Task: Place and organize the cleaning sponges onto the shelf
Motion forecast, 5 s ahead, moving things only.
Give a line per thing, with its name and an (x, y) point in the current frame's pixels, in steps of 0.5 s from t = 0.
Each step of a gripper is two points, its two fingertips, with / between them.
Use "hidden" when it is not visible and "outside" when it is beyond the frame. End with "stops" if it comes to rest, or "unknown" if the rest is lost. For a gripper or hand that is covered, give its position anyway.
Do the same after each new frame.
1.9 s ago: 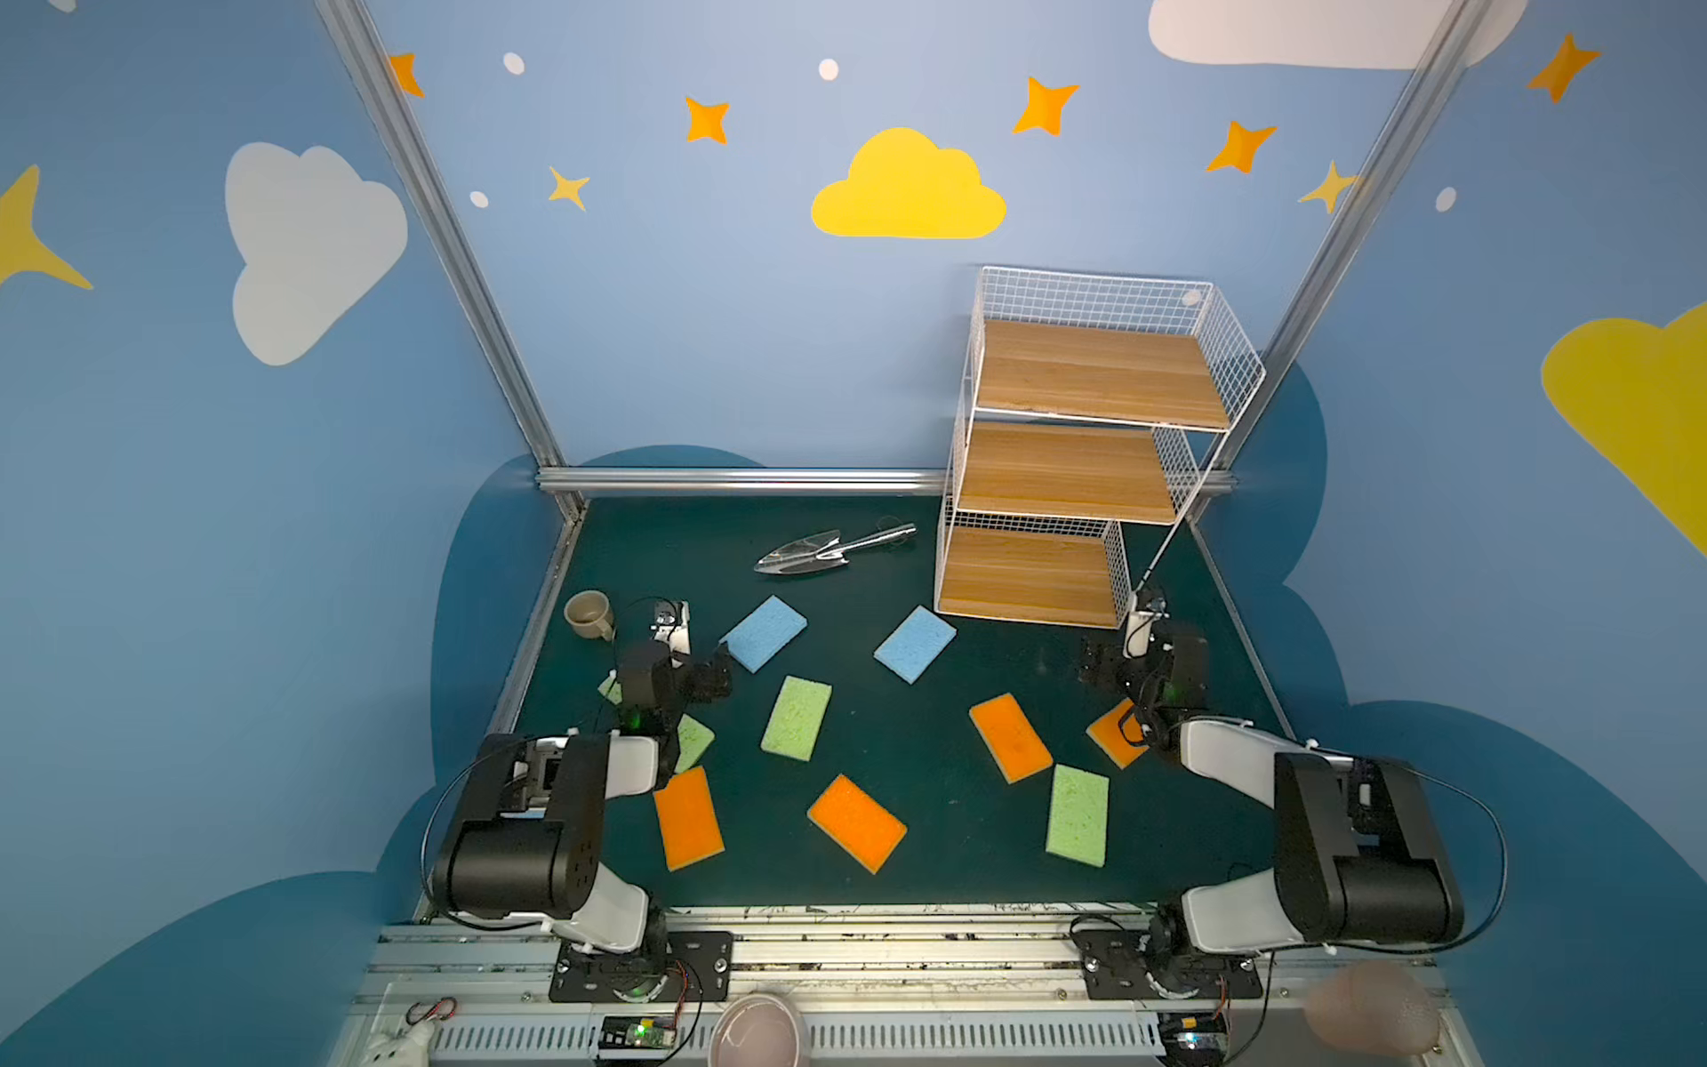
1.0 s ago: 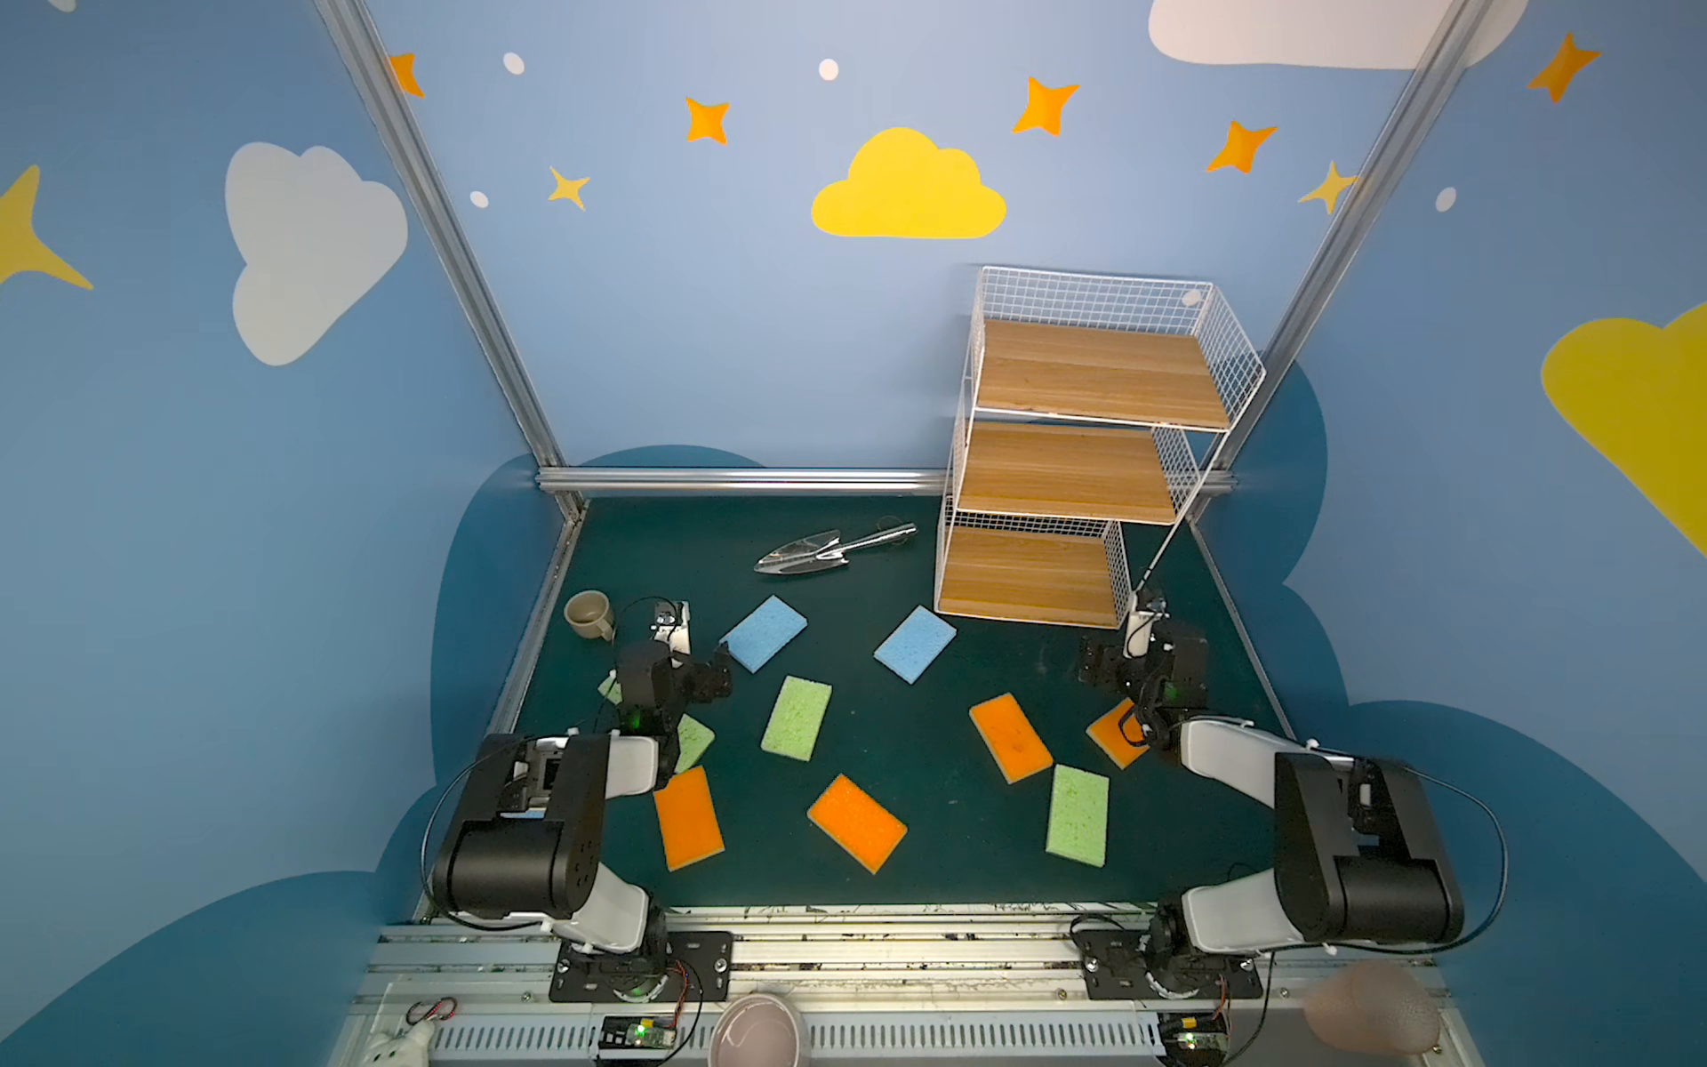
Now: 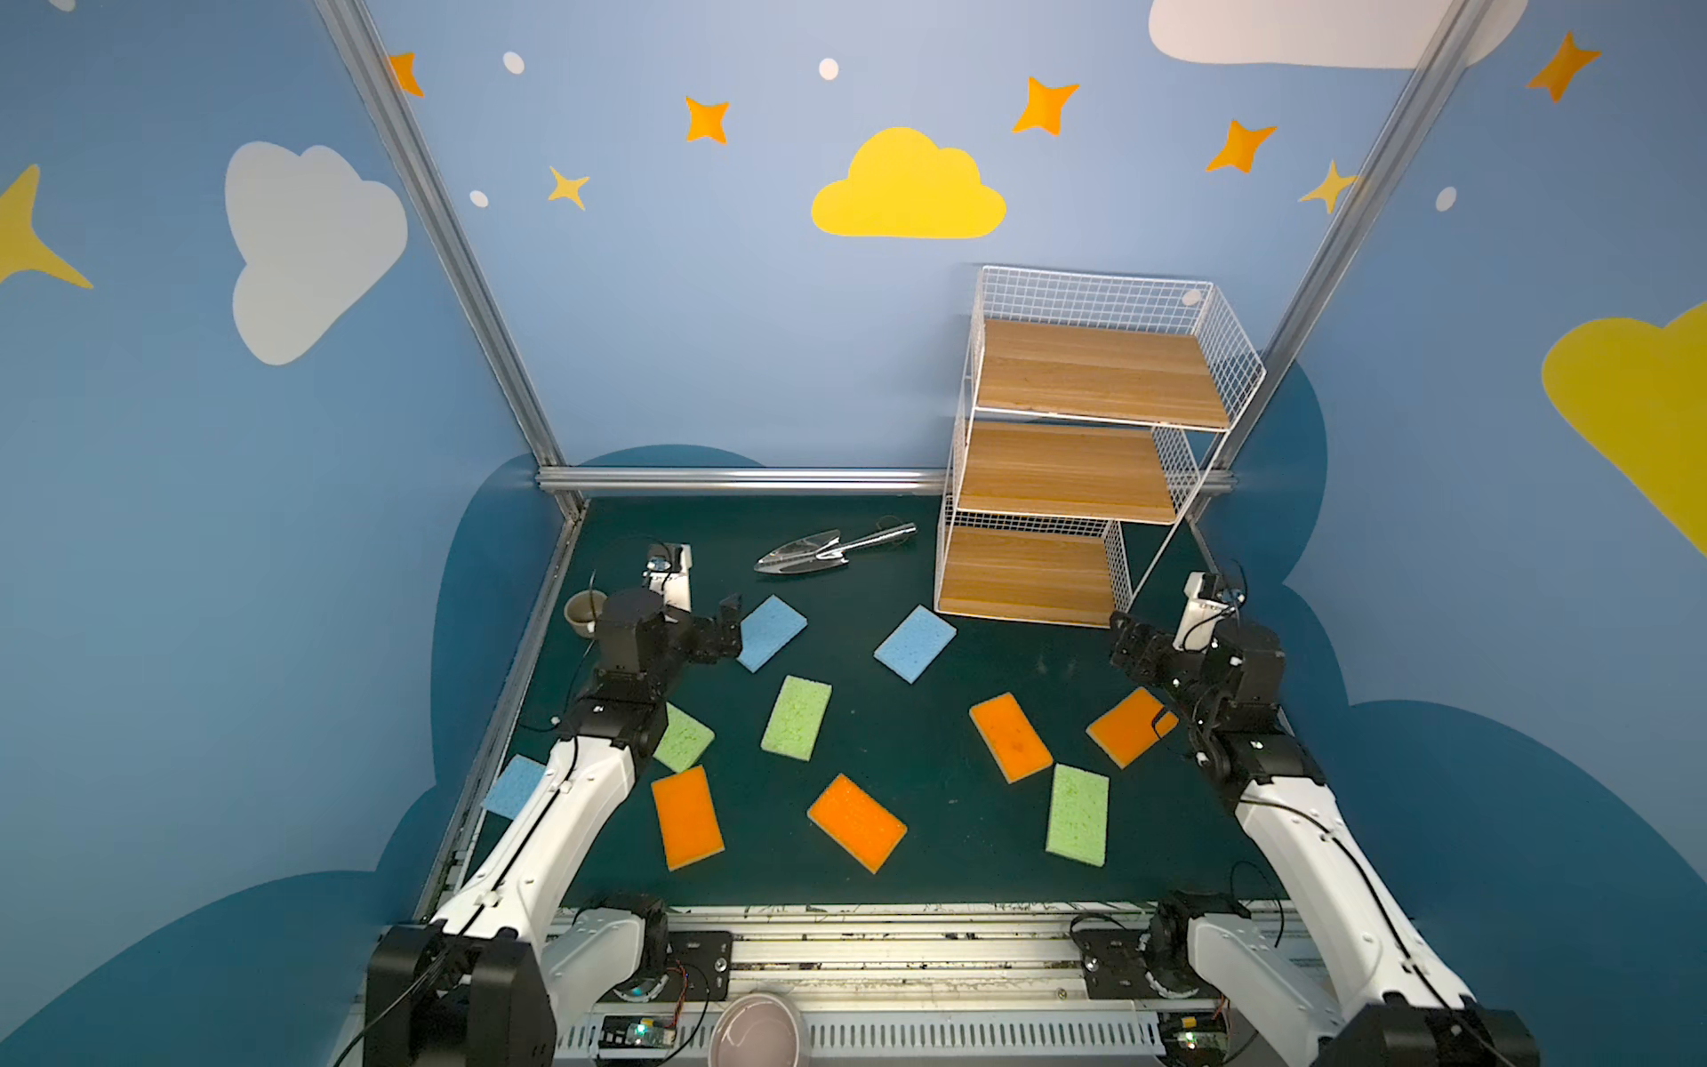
orange sponge: (1011, 736) (1011, 736) (1011, 736) (1007, 738) (991, 744) (984, 744) (981, 744) (978, 743) (975, 742) (976, 718) (982, 658)
left gripper: (736, 608)/(736, 643) (844, 657)/(837, 692) (891, 708)/(886, 745) (882, 724)/(877, 759) (883, 731)/(878, 767) (899, 731)/(893, 771) (920, 733)/(912, 773) (907, 728)/(900, 768) (894, 723)/(888, 763) (881, 712)/(876, 751) (871, 690)/(867, 729)
right gripper: (1115, 622)/(1115, 656) (1076, 665)/(1083, 696) (1039, 706)/(1043, 735) (992, 696)/(994, 722) (967, 697)/(969, 726) (1003, 690)/(1011, 724) (1003, 771)/(1031, 802) (1003, 770)/(1028, 796) (1003, 769)/(1024, 790) (1003, 744)/(1020, 764) (1003, 685)/(1016, 705)

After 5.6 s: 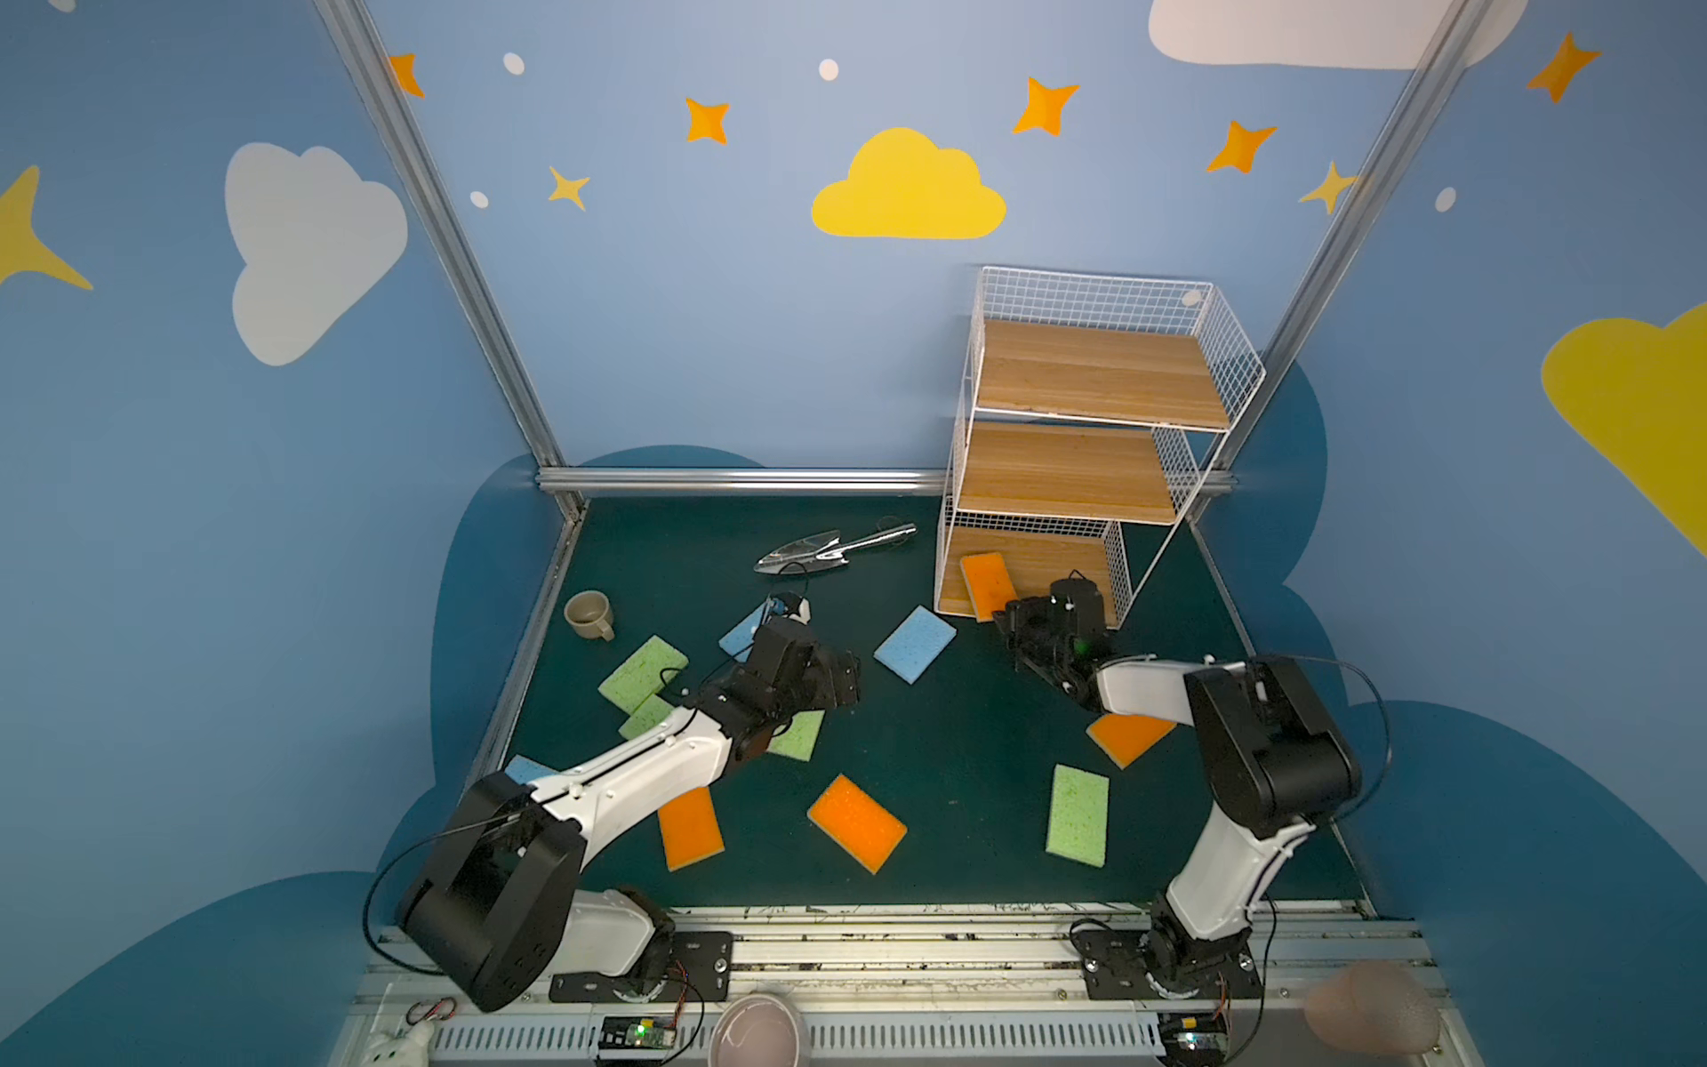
orange sponge: (856, 822) (856, 822) (856, 822) (856, 822) (864, 818) (875, 814) (893, 798) (932, 743) stops
left gripper: (859, 664)/(856, 702) (856, 664)/(856, 702) (854, 664)/(854, 704) (839, 683)/(836, 721) (851, 726)/(844, 767) (872, 773)/(858, 818) (904, 800)/(887, 847) (961, 757)/(948, 799) (926, 766)/(915, 808) (862, 758)/(856, 803) (827, 747)/(827, 792)
right gripper: (1003, 614)/(1011, 635) (974, 590)/(976, 611) (965, 592)/(967, 620) (959, 590)/(961, 626) (966, 602)/(972, 638) (976, 617)/(988, 653) (992, 635)/(1008, 668) (1014, 664)/(1030, 692) (976, 702)/(979, 723) (957, 718)/(965, 736) (955, 728)/(960, 744)

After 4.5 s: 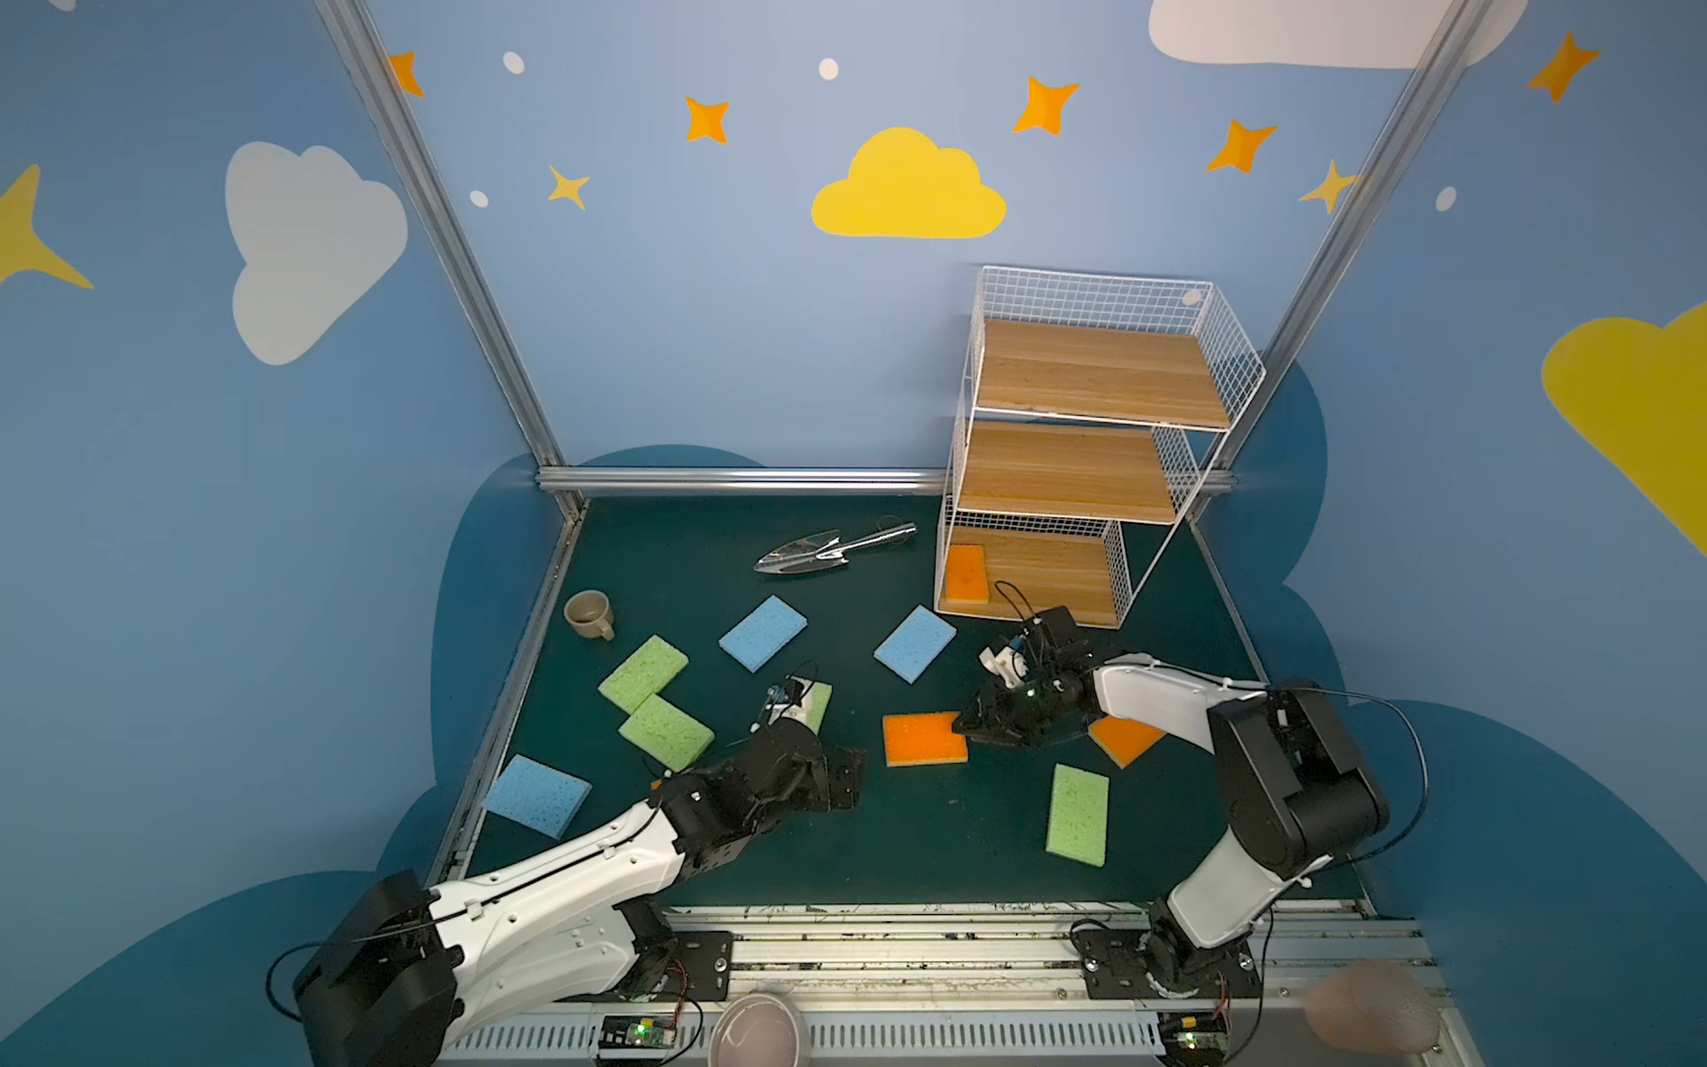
orange sponge: (926, 739) (926, 739) (939, 724) (966, 686) (1002, 634) (1038, 582) (1027, 572) (1016, 571) (1008, 574) stops
left gripper: (862, 758)/(856, 803) (827, 747)/(827, 792) (815, 739)/(817, 785) (818, 731)/(820, 775) (831, 721)/(832, 765) (843, 712)/(843, 755) (839, 710)/(839, 753) (837, 710)/(837, 752) (829, 712)/(832, 758) stops
right gripper: (957, 718)/(965, 736) (955, 728)/(960, 744) (974, 721)/(979, 737) (998, 689)/(1002, 706) (1024, 640)/(1026, 661) (1051, 592)/(1051, 616) (1036, 578)/(1036, 605) (1024, 574)/(1027, 603) (1014, 579)/(1016, 606) (1005, 589)/(1010, 616) (997, 598)/(1006, 627)

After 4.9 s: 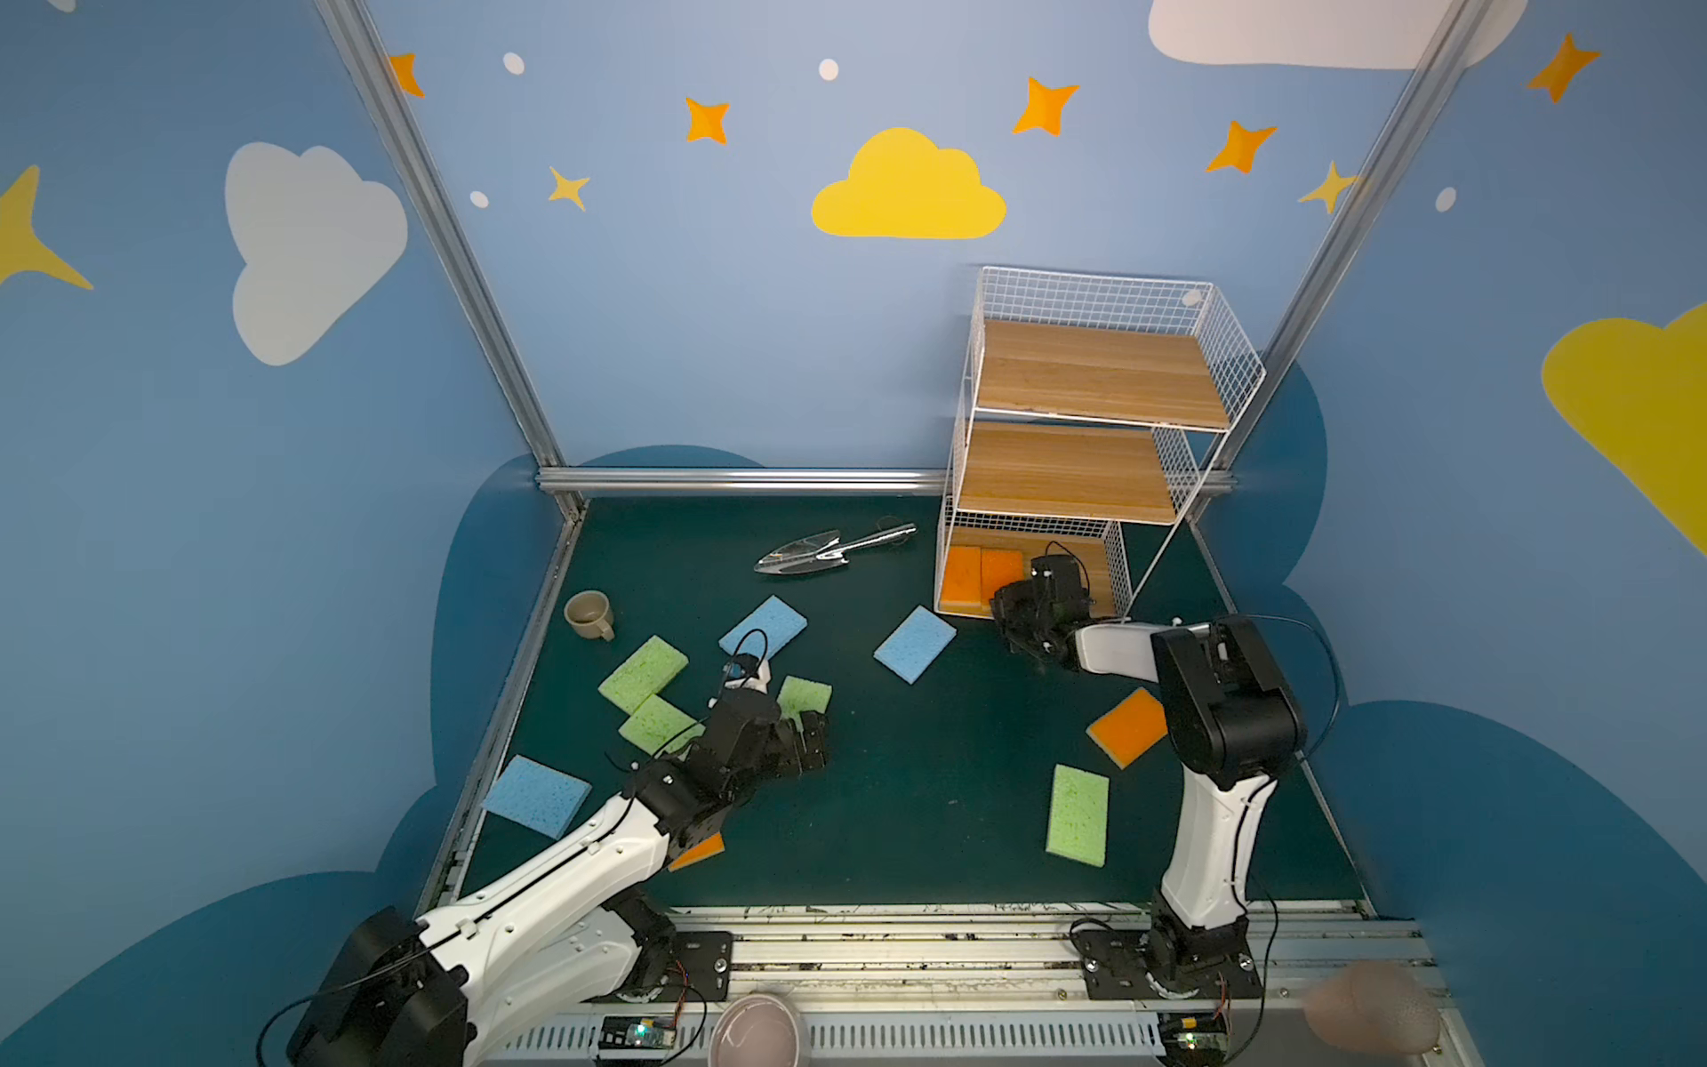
orange sponge: (1131, 726) (1131, 726) (1130, 725) (1127, 723) (1124, 721) (1030, 710) (952, 710) (936, 715) (946, 712) stops
left gripper: (824, 718)/(824, 763) (821, 720)/(821, 766) (822, 723)/(822, 768) (848, 724)/(845, 768) (873, 725)/(869, 768) (869, 729)/(863, 771) (853, 735)/(848, 776) (874, 729)/(869, 769) (924, 723)/(918, 763) (943, 733)/(934, 773) (910, 740)/(903, 782)
right gripper: (995, 598)/(1003, 627) (1002, 598)/(1013, 628) (1014, 603)/(1028, 635) (1060, 643)/(1074, 675) (1105, 683)/(1121, 715) (1020, 690)/(1036, 716) (942, 685)/(964, 705) (961, 706)/(987, 724) (1001, 727)/(1026, 748) (1011, 742)/(1035, 768) (1001, 750)/(1027, 782)

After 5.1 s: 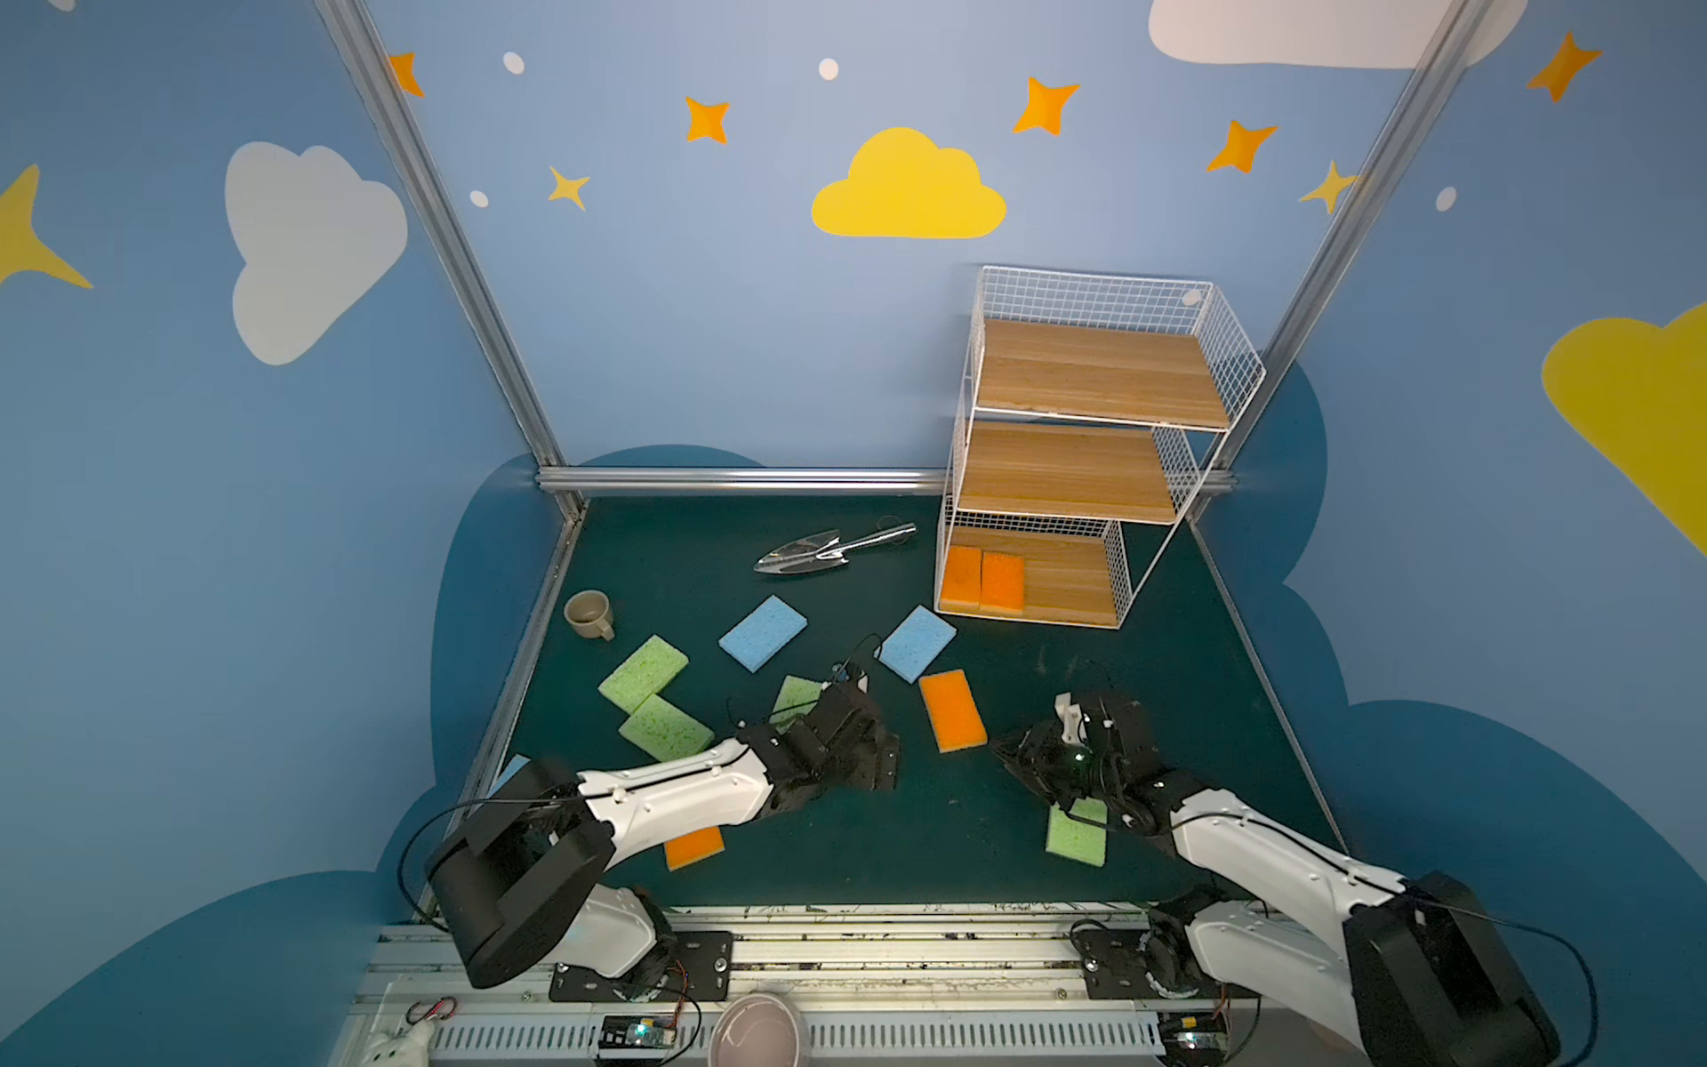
orange sponge: (952, 710) (952, 710) (950, 707) (946, 705) (977, 698) (1047, 670) (1066, 621) (1063, 594) (1054, 592) stops
left gripper: (899, 742)/(893, 784) (867, 747)/(864, 790) (856, 747)/(854, 790) (851, 744)/(850, 787) (853, 743)/(850, 786) (857, 741)/(854, 783) stops
right gripper: (998, 750)/(1024, 784) (974, 752)/(1006, 790) (964, 734)/(988, 768) (964, 730)/(982, 757) (996, 724)/(1010, 748) (1060, 704)/(1069, 728) (1077, 648)/(1081, 672) (1076, 618)/(1079, 642) (1064, 613)/(1067, 636) stops

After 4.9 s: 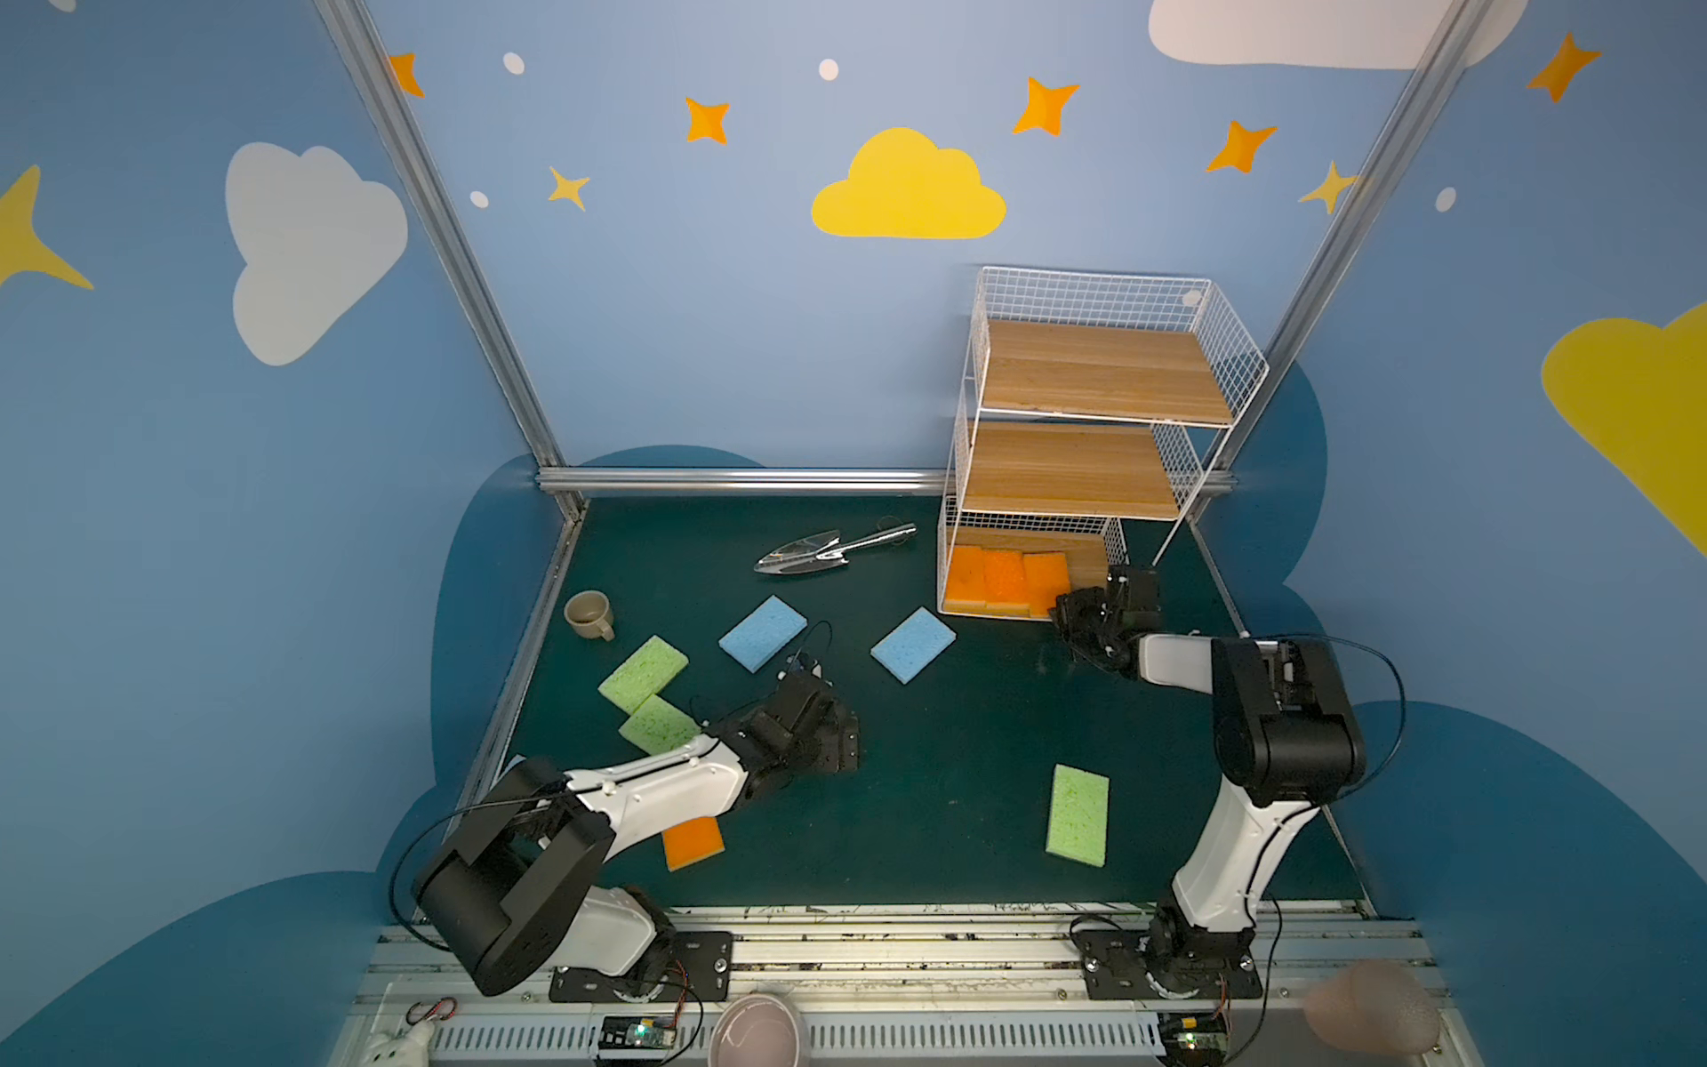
left gripper: (859, 731)/(856, 771) (859, 731)/(856, 771) (859, 731)/(858, 771) (859, 731)/(859, 771) (858, 729)/(858, 769) (857, 727)/(857, 767) (873, 678)/(872, 716) (913, 584)/(906, 620) (936, 547)/(920, 583) (943, 536)/(920, 573) (952, 536)/(926, 571)

